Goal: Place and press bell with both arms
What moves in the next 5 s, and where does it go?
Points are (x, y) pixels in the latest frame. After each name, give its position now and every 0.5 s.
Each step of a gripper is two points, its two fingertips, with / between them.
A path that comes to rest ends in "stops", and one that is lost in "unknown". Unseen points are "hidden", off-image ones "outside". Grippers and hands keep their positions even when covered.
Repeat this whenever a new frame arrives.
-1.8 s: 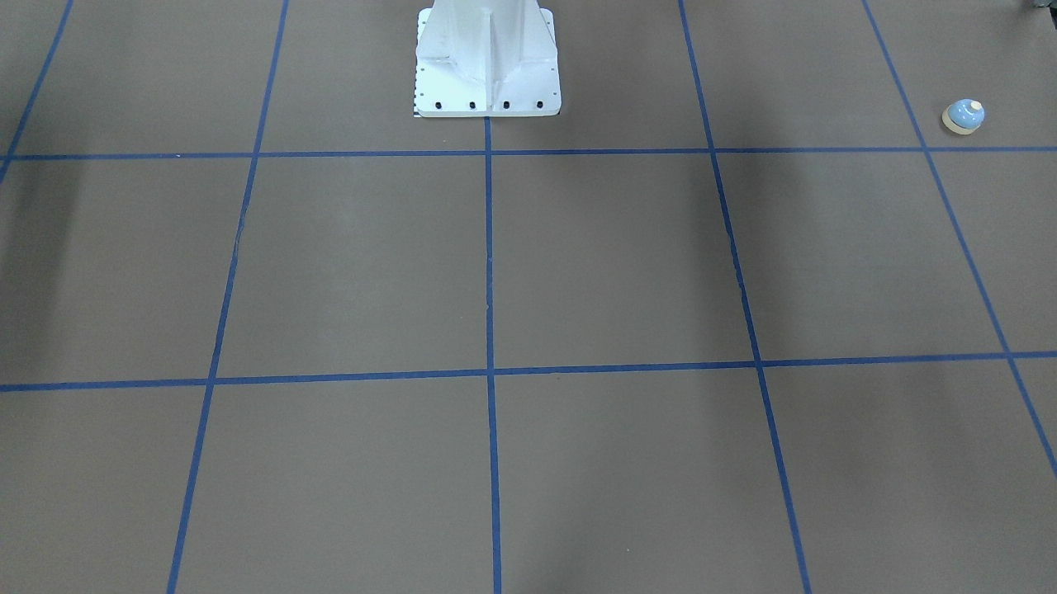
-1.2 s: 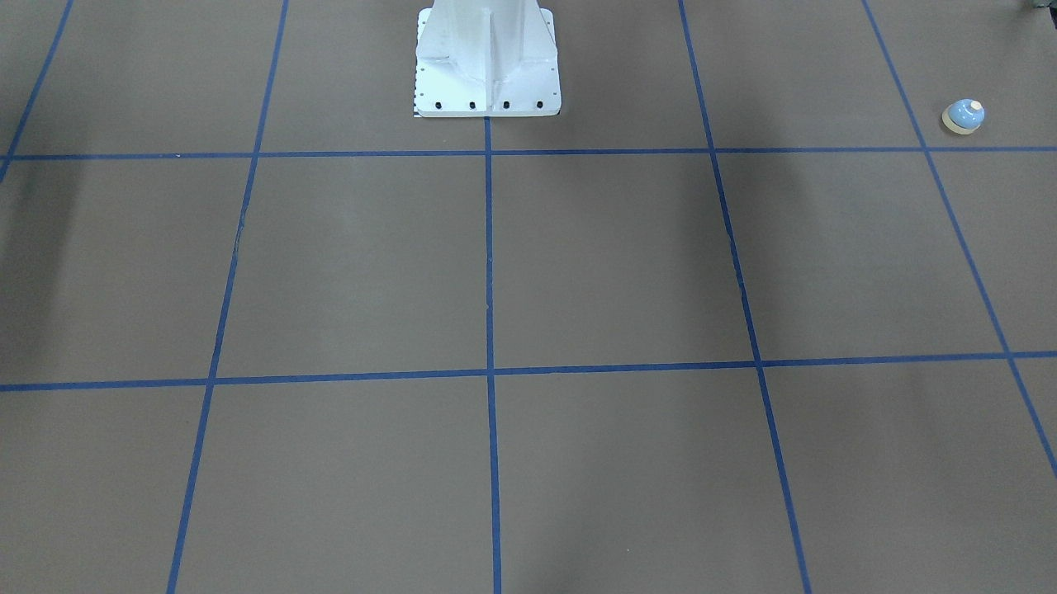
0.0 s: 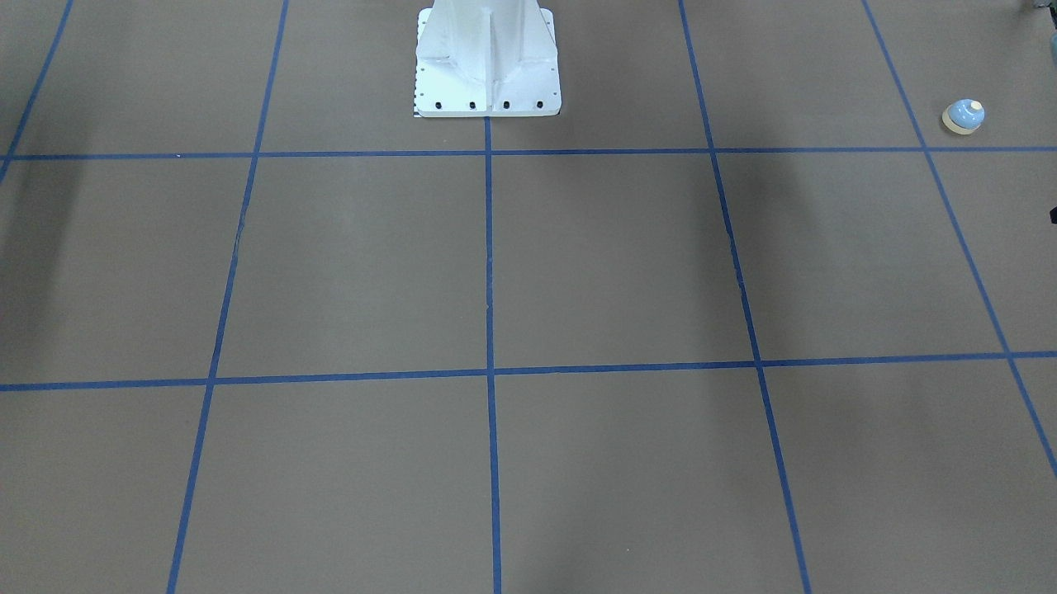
robot's left gripper: outside outside/(1027, 219) (1055, 208)/(1001, 191) (1040, 169)/(989, 155) (1036, 129)/(987, 117) (1034, 117)/(986, 107) (1012, 125)/(964, 119) (995, 126)/(948, 120) stops

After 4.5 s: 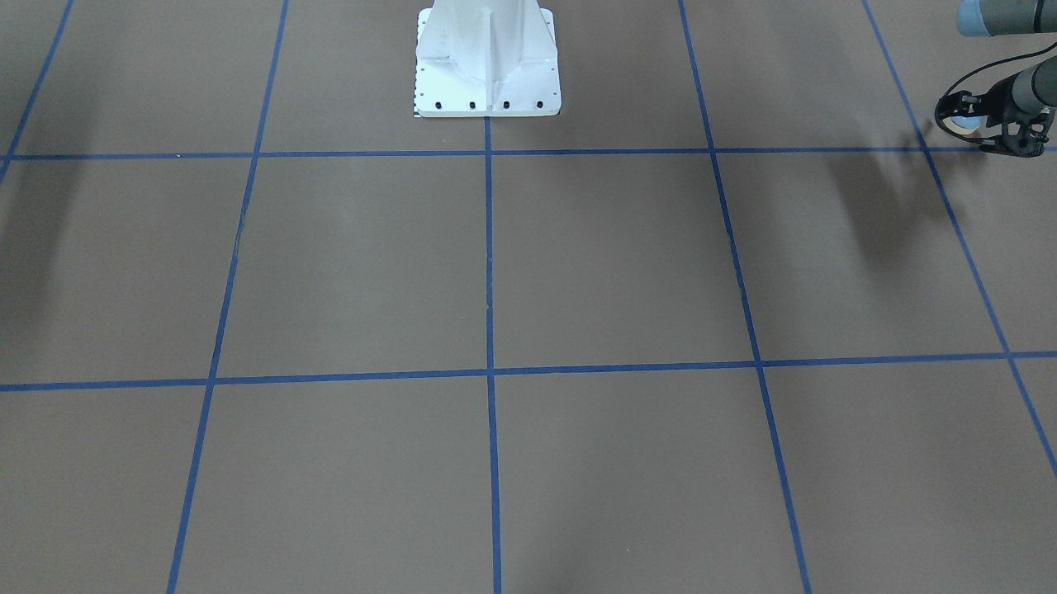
small blue bell: (963, 115) (963, 115) (963, 115) (963, 115) (950, 127) (936, 138) (922, 150) (890, 201) (794, 244) (687, 285) (619, 310)
robot's left gripper: (991, 122)/(944, 115) (992, 120)/(945, 112) (990, 120)/(946, 113) (982, 120)/(949, 114) (977, 122)/(944, 115) (961, 124)/(928, 115) (939, 150)/(907, 138) (902, 205)/(868, 191) (854, 261)/(816, 246) (752, 298)/(710, 285) (606, 300)/(564, 294)

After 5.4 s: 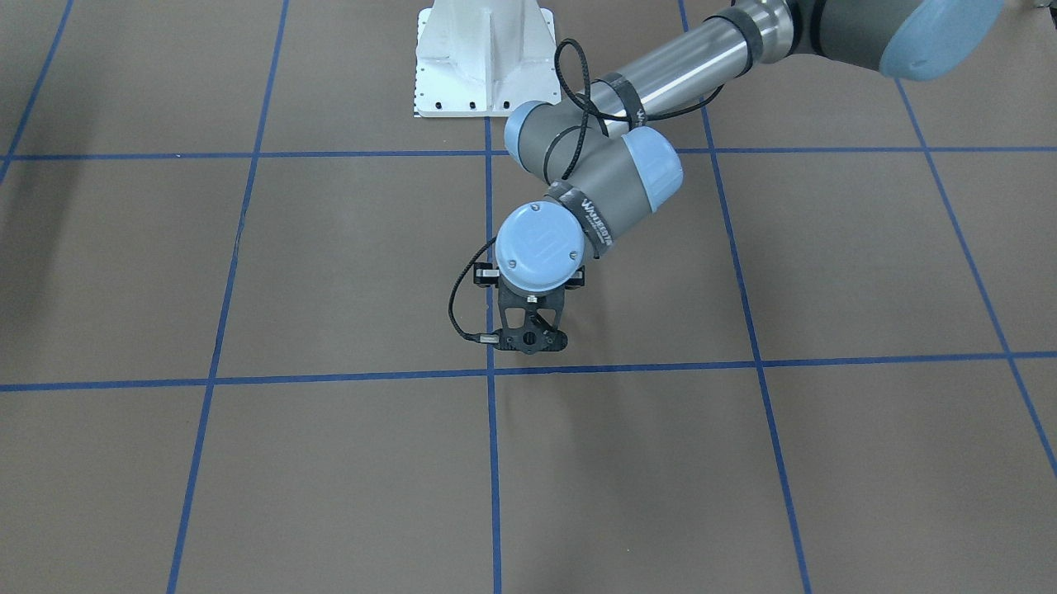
robot's left gripper: (542, 276)/(501, 274) (518, 276)/(479, 275) (514, 275)/(475, 274) (519, 277)/(466, 274) (528, 296)/(471, 294) (593, 320)/(534, 310) (756, 314)/(697, 295) (965, 297)/(898, 269) outside/(1054, 230) outside outside
robot's right gripper: outside outside outside outside outside outside outside outside (73, 233)/(8, 248) (219, 257)/(156, 263) (394, 272)/(334, 270)

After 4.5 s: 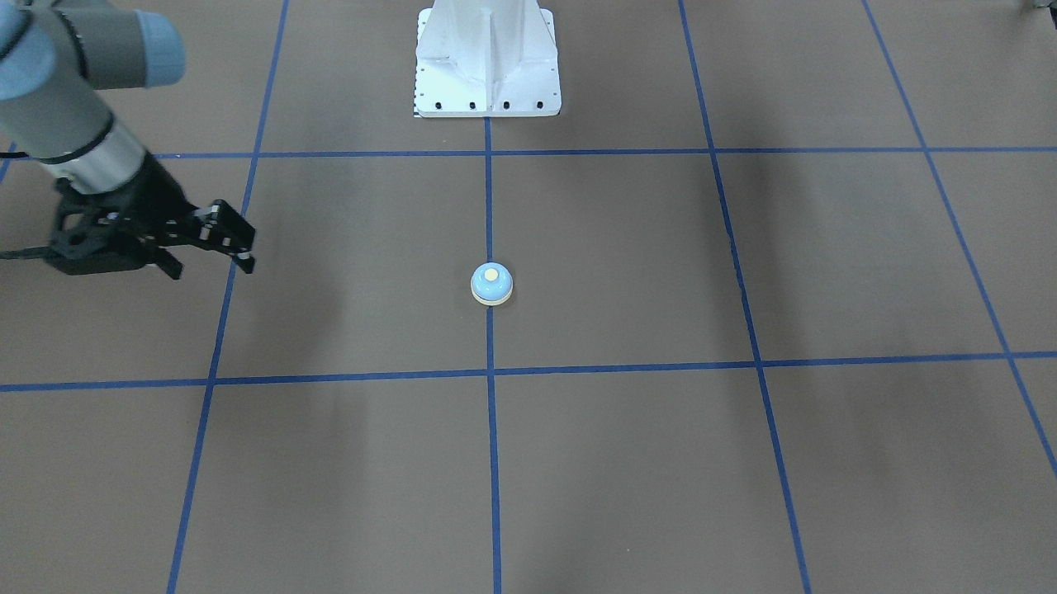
robot's right gripper: (236, 258)/(173, 264) (406, 274)/(346, 271) (482, 284)/(445, 279) (484, 266)/(484, 266) (489, 259)/(489, 259) (491, 262)/(491, 262) (496, 261)/(496, 261) (493, 264)/(493, 264) (493, 265)/(493, 265) (488, 271)/(488, 271) (432, 303)/(403, 299)

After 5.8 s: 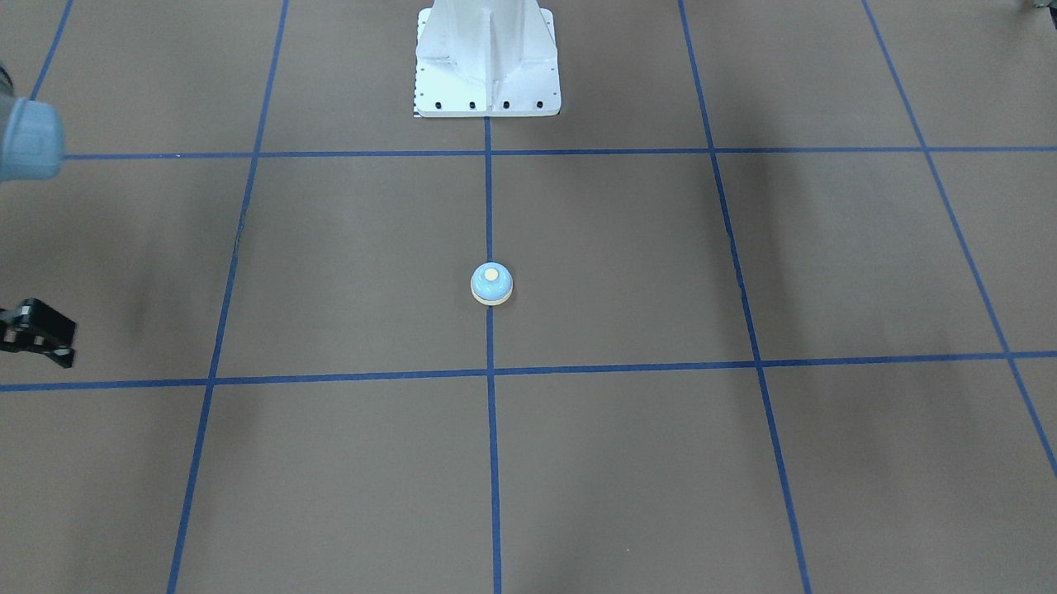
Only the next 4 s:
robot's right gripper: (120, 346)/(42, 356) outside outside outside stops

